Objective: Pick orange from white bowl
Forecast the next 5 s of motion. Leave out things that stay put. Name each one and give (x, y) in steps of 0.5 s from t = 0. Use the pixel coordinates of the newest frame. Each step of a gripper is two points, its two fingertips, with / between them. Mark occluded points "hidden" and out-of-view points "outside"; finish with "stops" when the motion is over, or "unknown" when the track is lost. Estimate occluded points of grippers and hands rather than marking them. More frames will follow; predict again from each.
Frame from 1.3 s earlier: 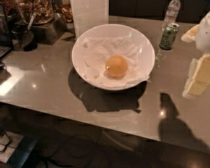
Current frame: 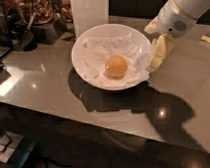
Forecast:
robot gripper: (149, 70)/(146, 31) (144, 70)/(140, 32) (132, 70)/(129, 35) (130, 68)/(128, 40) (126, 70)/(124, 44) (122, 73)/(118, 49) (117, 75)/(113, 54) (114, 73)/(112, 57) (113, 73)/(112, 58) (115, 75)/(113, 58) (114, 75)/(113, 59)

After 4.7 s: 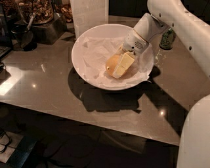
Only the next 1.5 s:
orange: (116, 66) (116, 66) (117, 65) (118, 54)
robot gripper: (115, 76)/(113, 57) (114, 75)/(113, 59) (115, 74)/(114, 58) (117, 65)/(115, 46)

